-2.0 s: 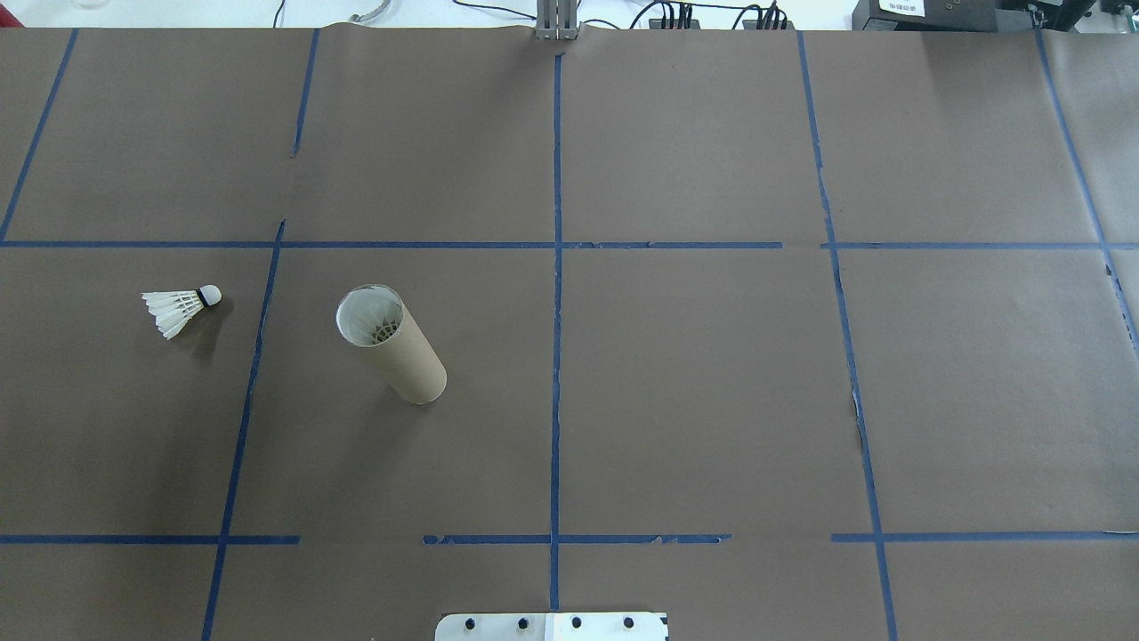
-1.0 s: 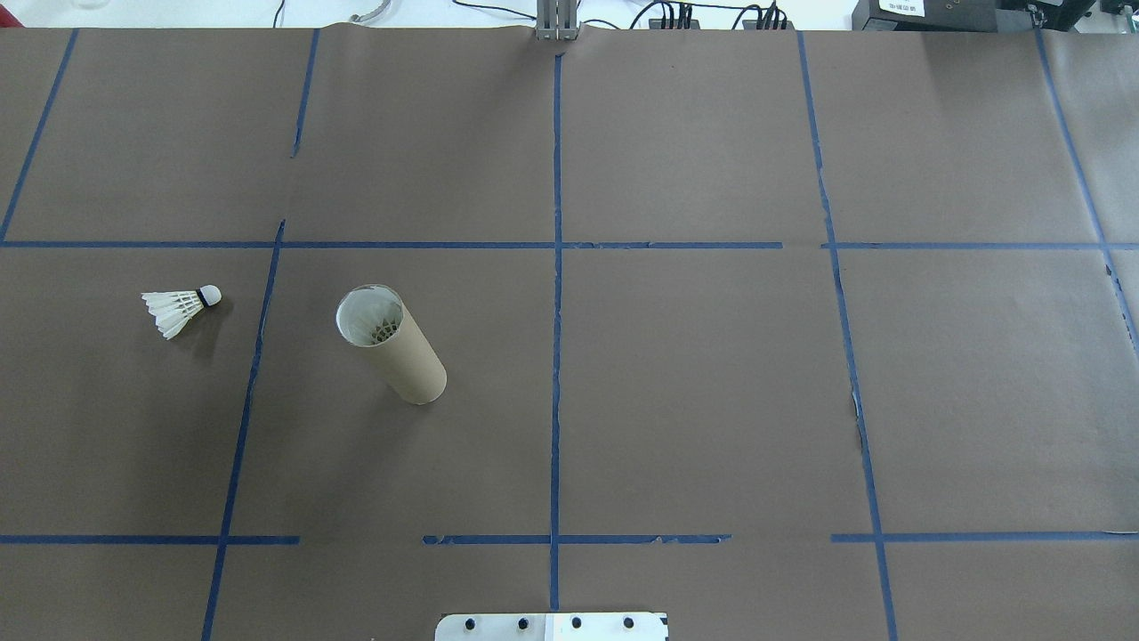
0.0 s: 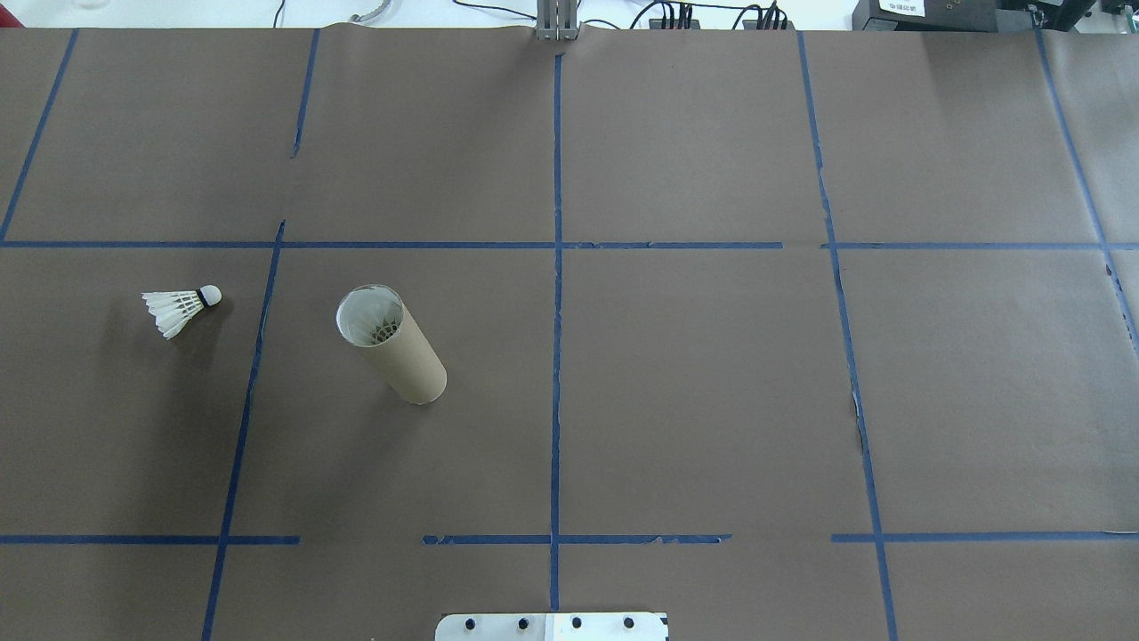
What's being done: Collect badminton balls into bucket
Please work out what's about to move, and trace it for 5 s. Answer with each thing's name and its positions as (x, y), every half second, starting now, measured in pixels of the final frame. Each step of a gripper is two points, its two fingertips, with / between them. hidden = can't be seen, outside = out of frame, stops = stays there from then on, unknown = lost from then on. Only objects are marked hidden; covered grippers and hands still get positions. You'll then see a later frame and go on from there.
white feather shuttlecock: (180, 310) (180, 310) (180, 310) (180, 310) (182, 308) (182, 310) (189, 328) (191, 327) (157, 319) (146, 267) (187, 261)
black two-finger gripper: outside (116, 239)/(71, 260) (156, 261)/(121, 291) (179, 276)/(152, 316) (183, 290)/(165, 308) (181, 298)/(174, 305) (189, 315)/(182, 320) (200, 312)/(192, 319) (176, 304)/(169, 310) (184, 255)/(174, 260) (232, 250)/(220, 256)

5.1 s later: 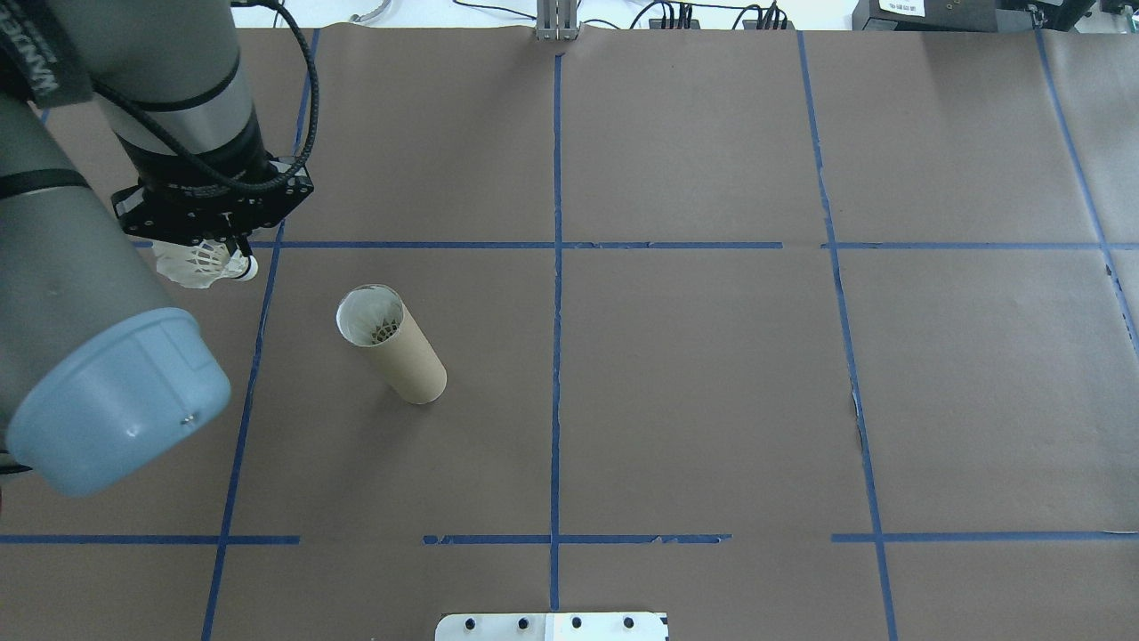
white feather shuttlecock: (201, 262) (284, 268) hidden hidden hidden hidden (370, 315) stops
black two-finger gripper: (247, 251)/(235, 256) (322, 262)/(310, 267) (374, 276)/(359, 281) (386, 287)/(372, 292) (403, 282)/(360, 293) (396, 264)/(309, 277) (358, 223)/(241, 231) (227, 146)/(120, 142) (89, 105)/(0, 93) outside outside

